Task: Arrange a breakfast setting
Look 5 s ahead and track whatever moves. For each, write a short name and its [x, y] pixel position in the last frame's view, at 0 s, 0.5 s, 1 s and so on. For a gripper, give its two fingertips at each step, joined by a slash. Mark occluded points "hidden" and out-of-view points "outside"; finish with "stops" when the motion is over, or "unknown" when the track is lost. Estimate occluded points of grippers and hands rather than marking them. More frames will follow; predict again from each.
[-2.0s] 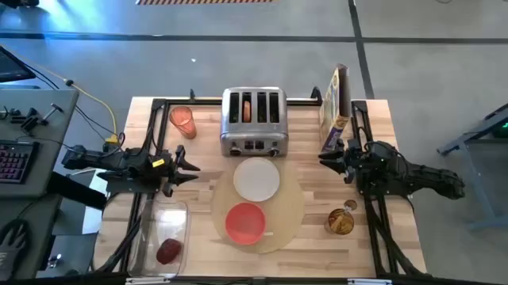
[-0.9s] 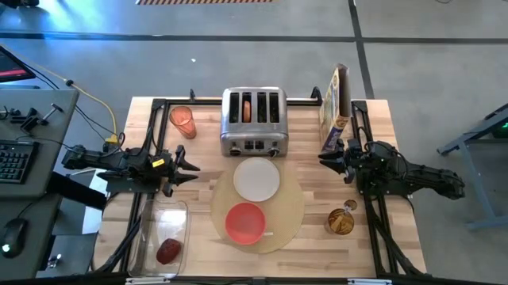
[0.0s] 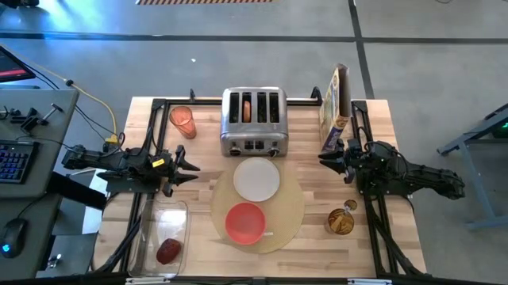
robot's left gripper: [200, 172]/[199, 177] [200, 172]/[199, 177] [200, 172]/[199, 177] [201, 165]/[200, 171] [194, 144]/[195, 150] [195, 121]/[199, 127] [212, 100]/[216, 105] [232, 92]/[237, 96] [241, 97]/[249, 100] [240, 102]/[249, 105] [241, 106]/[251, 109]

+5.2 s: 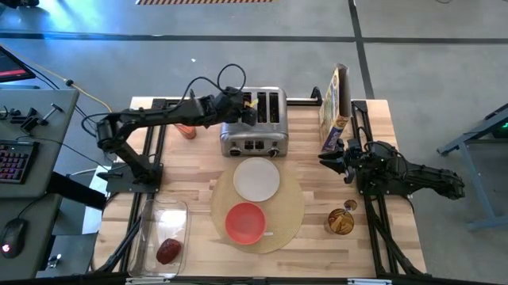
bagel half: [247, 112] [247, 112] [247, 111] [247, 110] [246, 106] [247, 115] [249, 133] [250, 154] [248, 168] [249, 176] [248, 176]
robot's left gripper: [242, 106]/[252, 110] [243, 106]/[250, 109] [246, 109]/[247, 109] [246, 108]/[246, 108] [245, 100]/[245, 100] [246, 105]/[246, 105] [250, 139]/[250, 139] [248, 161]/[248, 161] [249, 174]/[249, 174] [251, 182]/[251, 182] [252, 177]/[252, 177]

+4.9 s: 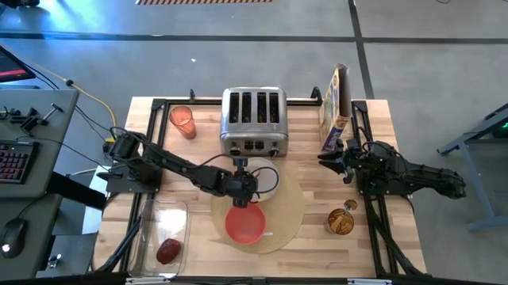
robot's left gripper: [252, 177]/[252, 178] [251, 178]/[251, 181] [251, 180]/[251, 186] [255, 178]/[256, 185] [262, 156]/[263, 164] [268, 134]/[270, 142] [269, 126]/[271, 133] [267, 121]/[270, 128] stops
robot's right gripper: [319, 162]/[318, 158] [319, 162]/[318, 158] [319, 162]/[318, 158] [319, 162]/[318, 158] [319, 162]/[318, 158] [319, 161]/[318, 157] [320, 153]/[319, 151] [339, 151]/[335, 147] [366, 150]/[363, 145] [361, 157]/[359, 155] [358, 174]/[360, 172]

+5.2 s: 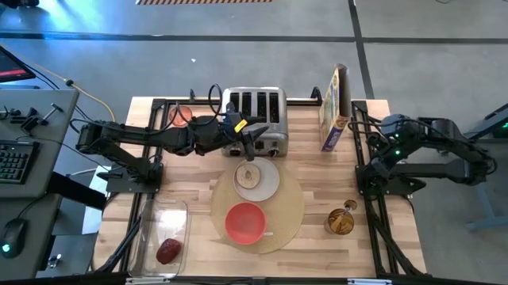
robot's right gripper: [358, 175]/[360, 174] [338, 167]/[337, 164] [333, 188]/[331, 185] [345, 199]/[346, 195] [351, 204]/[354, 199] [351, 206]/[354, 202] [350, 208]/[352, 204] [352, 206]/[352, 206] [354, 207]/[354, 207] [357, 202]/[357, 202] [353, 191]/[353, 191]

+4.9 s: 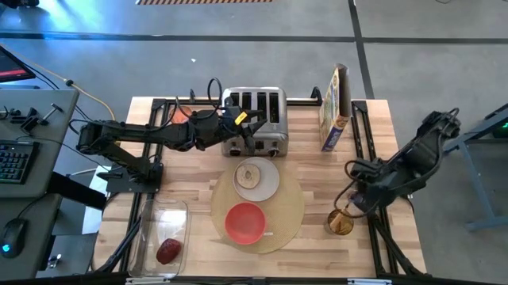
spoon with wooden handle: [344, 211] [331, 201] [319, 191] [307, 186] [295, 206] [286, 217] [283, 218] [283, 221] [282, 227] [278, 233] [275, 234]
robot's left gripper: [263, 113]/[267, 120] [266, 119]/[269, 126] [272, 134]/[273, 141] [279, 161]/[280, 166] [275, 177]/[273, 182] [255, 165]/[251, 172] [236, 157]/[230, 165] [236, 154]/[232, 161] stops
robot's right gripper: [356, 195]/[356, 195] [348, 181]/[348, 181] [335, 168]/[335, 168] [320, 165]/[320, 165] [300, 187]/[300, 187] [286, 197]/[286, 197] [280, 192]/[280, 192] [281, 199]/[281, 199] [280, 206]/[280, 206] [278, 209]/[278, 209] [274, 209]/[274, 209]

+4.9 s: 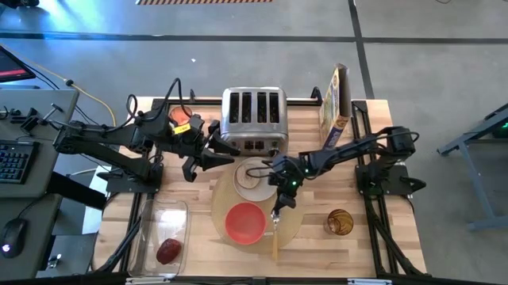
robot's left gripper: [239, 153]/[235, 160] [239, 154]/[236, 161] [239, 154]/[235, 161] [239, 155]/[236, 162] [237, 163]/[235, 169] [235, 164]/[234, 171] stops
robot's right gripper: [275, 210]/[275, 210] [275, 209]/[275, 209] [275, 206]/[275, 206] [275, 204]/[275, 204] [273, 197]/[273, 197] [276, 186]/[276, 186] [287, 196]/[287, 196] [300, 207]/[300, 207] [300, 211]/[304, 208] [308, 212]/[314, 208] [309, 190]/[317, 187]

